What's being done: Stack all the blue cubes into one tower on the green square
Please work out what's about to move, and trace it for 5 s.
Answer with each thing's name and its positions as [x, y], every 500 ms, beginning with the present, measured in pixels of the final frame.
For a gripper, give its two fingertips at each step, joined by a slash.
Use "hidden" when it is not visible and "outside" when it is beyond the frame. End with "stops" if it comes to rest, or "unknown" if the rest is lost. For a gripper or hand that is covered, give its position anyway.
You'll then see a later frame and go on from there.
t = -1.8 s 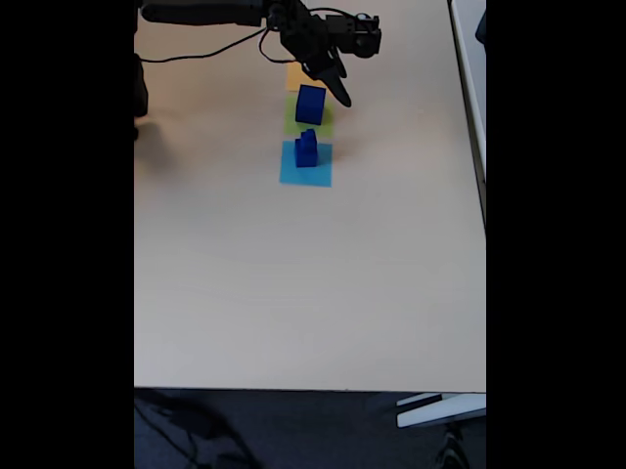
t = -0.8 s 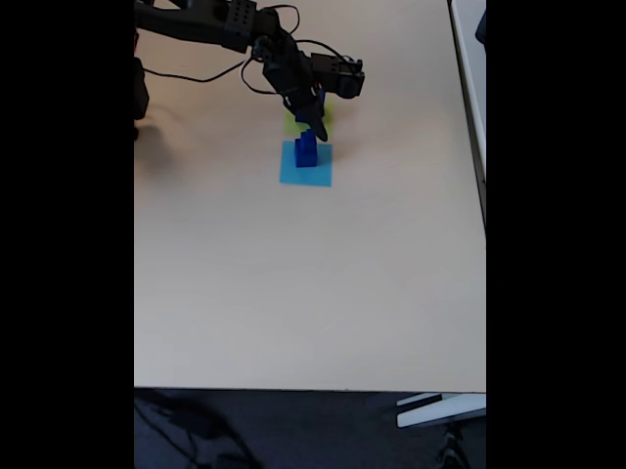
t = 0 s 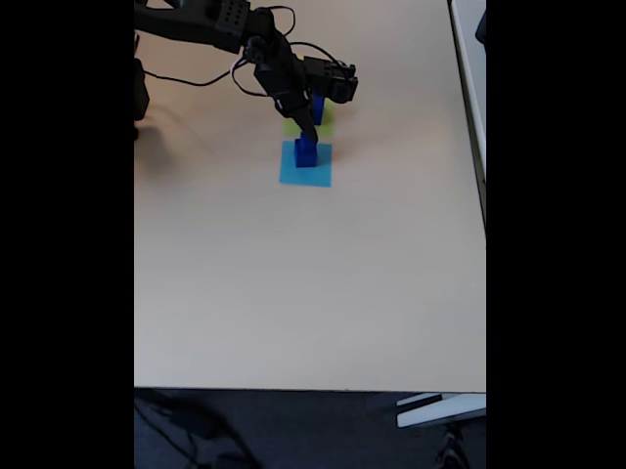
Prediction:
tiny blue cube: [311, 134] [311, 134] [311, 134] [311, 134] [311, 134] [311, 134] [311, 134] [311, 134] [312, 131] [317, 114] [320, 99]
gripper: [316, 122]/[318, 140] [314, 126]/[316, 143] [313, 128]/[314, 143] [311, 131]/[313, 145] [312, 132]/[313, 141] [313, 133]/[314, 140] [315, 133]/[316, 139] [313, 134]/[314, 140] [313, 134]/[313, 136] [318, 122]/[318, 124] [321, 94]/[321, 96]

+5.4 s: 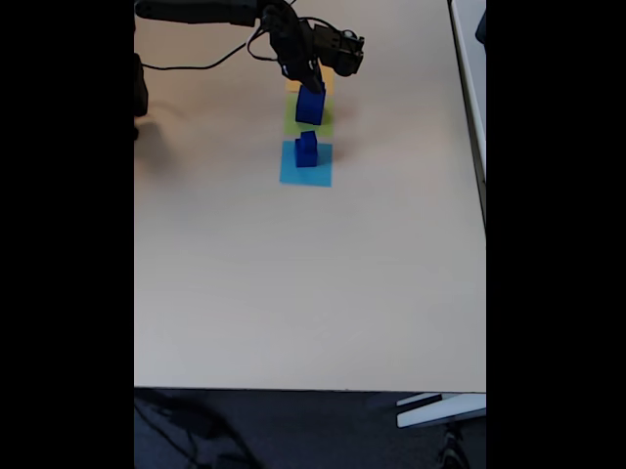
small blue cube: [309, 141] [309, 141] [309, 141] [309, 141] [309, 141] [309, 141] [309, 141] [309, 141] [309, 141] [308, 138] [319, 115]
gripper: [323, 86]/[323, 89] [316, 94]/[316, 96] [316, 94]/[316, 97] [322, 83]/[322, 97] [334, 83]/[334, 102] [324, 119]/[325, 140] [319, 126]/[320, 145] [316, 132]/[317, 149] [314, 132]/[314, 147] [311, 134]/[311, 142] [324, 121]/[324, 127]

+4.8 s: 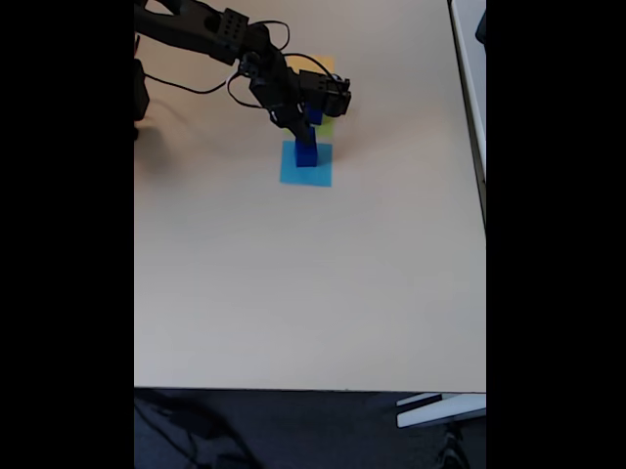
small blue cube: [307, 137] [336, 82] [339, 45] [327, 52] [314, 58] [310, 62] stops
gripper: [312, 133]/[313, 139] [339, 80]/[340, 87] [343, 42]/[344, 49] [328, 44]/[329, 51] [318, 56]/[318, 62] [314, 62]/[313, 69] [312, 64]/[310, 76] [340, 31]/[340, 54] [351, 55]/[351, 72] [337, 72]/[337, 87] [332, 77]/[333, 90]

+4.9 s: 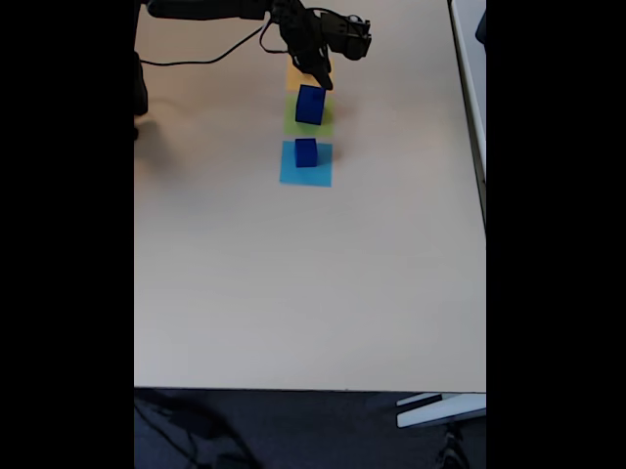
tiny blue cube: [314, 95] [314, 95] [314, 95] [314, 95] [314, 91] [315, 86] [316, 57] [312, 56] stops
gripper: [333, 75]/[334, 89] [324, 81]/[325, 92] [318, 90]/[320, 101] [317, 92]/[318, 102] [314, 94]/[314, 96] [315, 88]/[315, 90] [318, 58]/[318, 60] [314, 57]/[314, 59] stops

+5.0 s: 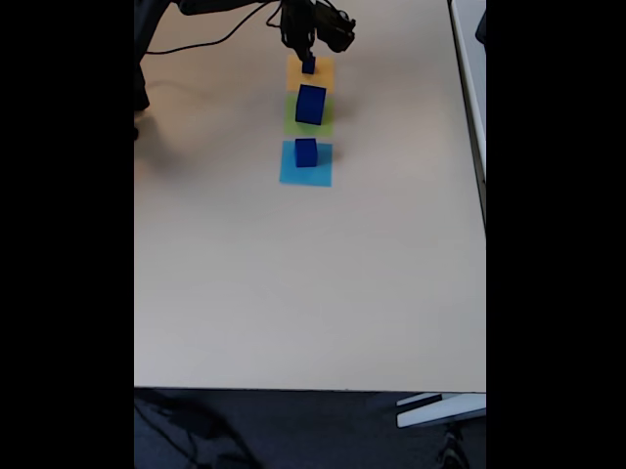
medium blue cube: [306, 152] [306, 152] [306, 152] [306, 152] [306, 152] [306, 152] [306, 152] [306, 152] [308, 146] [318, 114] [328, 82]
gripper: [310, 57]/[310, 60] [313, 57]/[312, 64] [339, 44]/[340, 61] [350, 78]/[352, 107] [332, 117]/[334, 143] [322, 128]/[323, 153] [313, 141]/[313, 164] [310, 145]/[311, 165] [309, 145]/[310, 157] [329, 115]/[329, 127] [336, 71]/[334, 85]

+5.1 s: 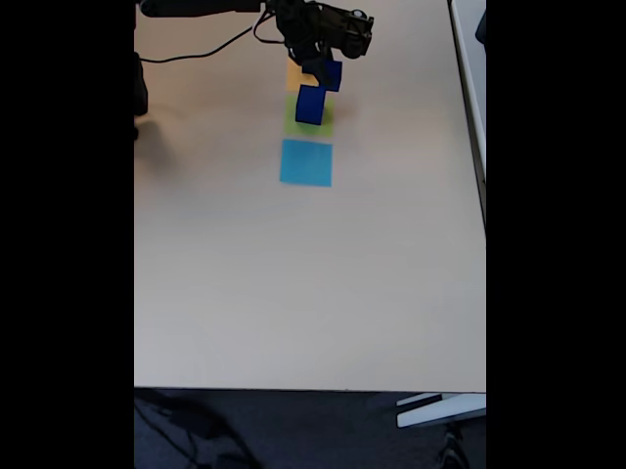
medium blue cube: [330, 75] [323, 82] [316, 89] stops
gripper: [335, 69]/[334, 83] [326, 79]/[325, 92] [321, 82]/[320, 95] [318, 79]/[318, 92] [319, 82]/[318, 95] [319, 82]/[318, 95] [319, 82]/[318, 95] [318, 80]/[317, 93] [318, 80]/[317, 93] [318, 80]/[317, 94] [318, 80]/[317, 98]

